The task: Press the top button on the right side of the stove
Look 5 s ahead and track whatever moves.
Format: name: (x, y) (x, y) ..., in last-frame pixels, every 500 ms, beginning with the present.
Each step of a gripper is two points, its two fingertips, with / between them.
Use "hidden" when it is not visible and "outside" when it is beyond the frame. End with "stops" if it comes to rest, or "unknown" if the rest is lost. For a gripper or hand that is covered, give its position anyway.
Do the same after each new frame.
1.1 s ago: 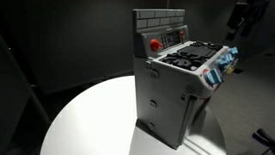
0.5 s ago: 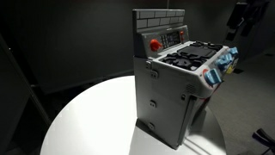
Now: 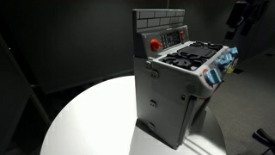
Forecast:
black robot gripper: (228, 39)/(243, 35) (218, 27)/(233, 25) (202, 26)/(218, 25) (193, 29)/(210, 28) (189, 31)/(205, 30) (185, 33)/(201, 32) (183, 34)/(199, 33) (183, 34)/(199, 33) (193, 31)/(210, 30) (210, 29)/(228, 28) (231, 29)/(250, 29)

